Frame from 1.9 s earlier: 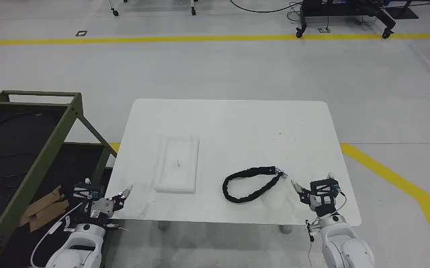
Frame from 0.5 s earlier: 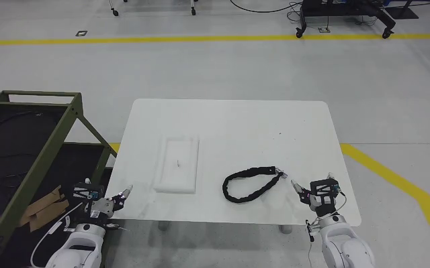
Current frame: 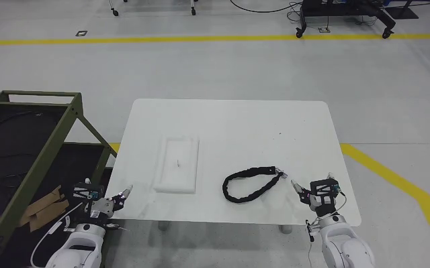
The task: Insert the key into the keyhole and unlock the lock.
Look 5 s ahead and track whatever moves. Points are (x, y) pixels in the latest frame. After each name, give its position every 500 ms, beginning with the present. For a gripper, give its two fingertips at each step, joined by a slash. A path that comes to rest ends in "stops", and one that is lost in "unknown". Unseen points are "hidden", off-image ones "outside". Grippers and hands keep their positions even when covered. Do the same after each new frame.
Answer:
robot's left gripper: (89, 182)/(133, 188) (90, 182)/(133, 188) (90, 182)/(133, 188) (89, 182)/(133, 188) (111, 156)/(153, 168) (151, 135)/(184, 144) (153, 137)/(184, 139) (166, 155)/(193, 151) (162, 163)/(192, 156) (171, 164)/(192, 160) (166, 163)/(195, 158)

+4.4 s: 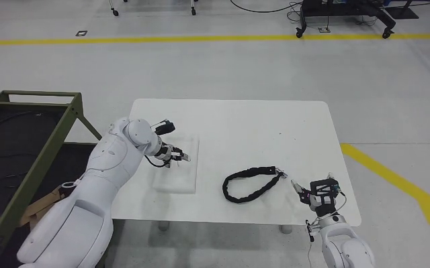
small silver key: (178, 163) (178, 163) (178, 163) (178, 163) (178, 163) (179, 163) (179, 162) (178, 157) (176, 154) (175, 158) (175, 158)
robot's left gripper: (171, 163)/(192, 160) (166, 163)/(195, 158) (166, 163)/(195, 158) (167, 160)/(196, 158) (173, 165)/(188, 165) (177, 164)/(185, 164) (179, 164)/(180, 164) (177, 157)/(177, 157) (178, 151)/(178, 151) (172, 159)/(172, 159) (172, 159)/(172, 159)

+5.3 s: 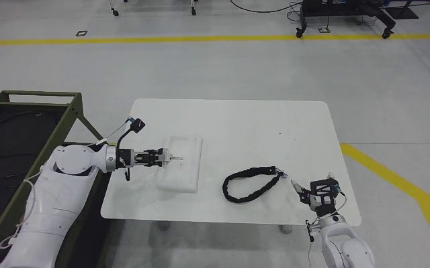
small silver key: (175, 158) (171, 160) (167, 161) stops
black sleeved chain lock: (253, 184) (253, 184) (253, 184) (253, 184) (253, 184) (253, 184) (252, 182) (250, 181) (251, 182) (251, 186) (252, 193)
robot's left gripper: (172, 159)/(172, 159) (160, 163)/(160, 163) stops
robot's right gripper: (288, 183)/(328, 176) (288, 183)/(328, 176) (268, 182)/(302, 171) (255, 177)/(289, 177) (263, 173)/(297, 183) (259, 173)/(289, 187) (265, 174)/(281, 183) (270, 174)/(273, 175) (267, 175)/(269, 176) (264, 174)/(265, 175) (258, 179)/(256, 180)

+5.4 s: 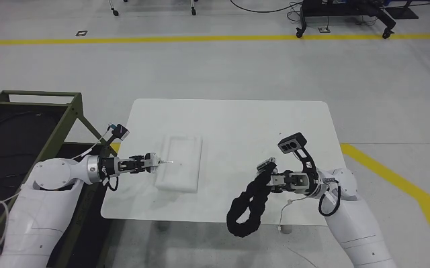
small silver key: (165, 162) (165, 162) (165, 162) (169, 164) (188, 176) (186, 170) (175, 153) (190, 159) (195, 161) (201, 161) (204, 163)
black sleeved chain lock: (252, 198) (254, 205) (257, 213) (232, 191) (217, 204) (219, 193) (214, 192) stops
robot's left gripper: (161, 163)/(161, 163) (161, 163)/(161, 163) (161, 163)/(161, 163) (161, 163)/(161, 163) (184, 177)/(184, 177) (183, 171)/(182, 171) (174, 157)/(173, 156) (188, 163)/(188, 162) (195, 166)/(194, 165) (197, 165)/(197, 165) (199, 168)/(199, 168)
robot's right gripper: (261, 181)/(258, 182) (261, 181)/(257, 182) (266, 183)/(260, 186) (245, 170)/(239, 172) (224, 187)/(218, 188) (226, 179)/(220, 180) (222, 175)/(217, 176) (218, 178)/(213, 178) stops

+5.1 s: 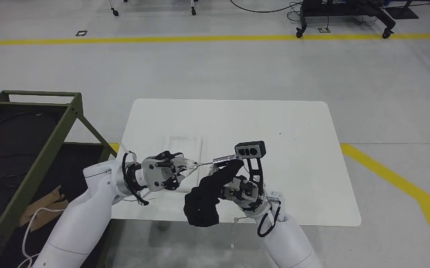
small silver key: (205, 163) (206, 163) (207, 163) (208, 163) (209, 163) (211, 163) (213, 163) (214, 163) (210, 162) (206, 161) (206, 158)
black sleeved chain lock: (212, 190) (212, 190) (212, 190) (212, 190) (212, 190) (212, 190) (212, 190) (212, 190) (212, 190) (211, 190) (217, 182)
robot's left gripper: (199, 168)/(199, 167) (201, 168)/(201, 167) (201, 168)/(201, 167) (203, 168)/(202, 167) (203, 168)/(203, 167) (207, 168)/(207, 167) (210, 168)/(210, 168) (213, 168)/(212, 167) (214, 175)/(212, 160) (199, 190)/(175, 127) (169, 178)/(125, 119)
robot's right gripper: (218, 178)/(213, 178) (218, 178)/(213, 178) (218, 178)/(213, 178) (218, 178)/(213, 178) (218, 178)/(213, 178) (218, 178)/(213, 178) (218, 178)/(213, 178) (218, 178)/(213, 178) (218, 178)/(213, 178) (223, 170)/(217, 171) (229, 155)/(223, 157)

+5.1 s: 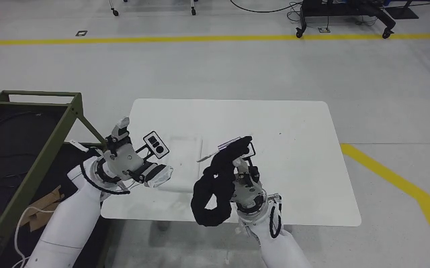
small silver key: (206, 157) (199, 159) (195, 163) (190, 168) (191, 172) (195, 181) (199, 183) (204, 178) (208, 174) (207, 172) (205, 172)
black sleeved chain lock: (218, 181) (211, 176) (207, 180) (203, 184) (202, 183) (208, 184) (214, 183) (219, 177) (222, 174) (222, 176) (220, 179)
robot's left gripper: (170, 178)/(125, 119) (179, 193)/(121, 159) (166, 173)/(165, 173) (185, 171)/(184, 171) (183, 166)/(182, 166) (178, 164)/(178, 164) (172, 168)/(172, 168) (203, 199)/(202, 199) (209, 193)/(208, 193) (206, 189)/(206, 189) (202, 186)/(202, 186)
robot's right gripper: (229, 155)/(223, 157) (221, 149)/(216, 151) (219, 149)/(214, 152) (212, 155)/(207, 157) (209, 156)/(204, 159) (209, 154)/(208, 155) (215, 146)/(213, 147) (222, 140)/(220, 141) (228, 139)/(226, 140) (221, 145)/(219, 146) (220, 151)/(218, 151)

